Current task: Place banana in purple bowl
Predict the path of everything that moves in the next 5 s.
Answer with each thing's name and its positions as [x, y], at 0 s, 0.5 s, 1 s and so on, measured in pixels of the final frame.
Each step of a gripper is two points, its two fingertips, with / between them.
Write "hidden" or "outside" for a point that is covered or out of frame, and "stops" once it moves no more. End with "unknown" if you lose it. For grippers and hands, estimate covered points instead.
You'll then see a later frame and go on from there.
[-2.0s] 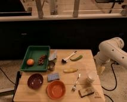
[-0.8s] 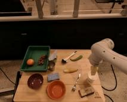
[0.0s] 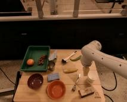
robot's right gripper: [85, 75]/[81, 62] [80, 76]/[76, 63] [77, 77]/[73, 65] [75, 78]/[71, 66] [74, 78]/[70, 66] [74, 78]/[70, 67] [74, 78]/[70, 67] [73, 74]/[71, 70] [73, 71]/[72, 70] [73, 70]/[72, 69] [72, 71]/[71, 70]

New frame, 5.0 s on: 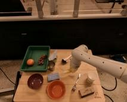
yellow banana: [70, 71] [70, 72] [71, 73] [71, 75] [72, 75] [73, 76] [74, 76] [74, 76] [75, 75] [74, 74] [69, 73]
robot's right gripper: [72, 71]/[71, 70] [72, 73]/[71, 72] [73, 75]/[71, 72] [73, 76]/[72, 73] [74, 76]/[73, 74] [74, 76]/[73, 75] [75, 77]/[74, 75] [76, 77]/[75, 75] [76, 76]/[76, 74] [75, 74]/[74, 73] [70, 72]/[70, 71]

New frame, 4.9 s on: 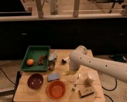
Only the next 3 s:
yellow banana: [70, 73] [66, 74] [63, 74] [59, 75] [56, 76] [53, 77] [49, 77]
robot's right gripper: [71, 73]/[71, 72] [66, 71]/[65, 70] [61, 70]/[60, 69] [57, 70]/[57, 69] [55, 72]/[54, 71] [52, 73]/[52, 72] [51, 75]/[50, 75]

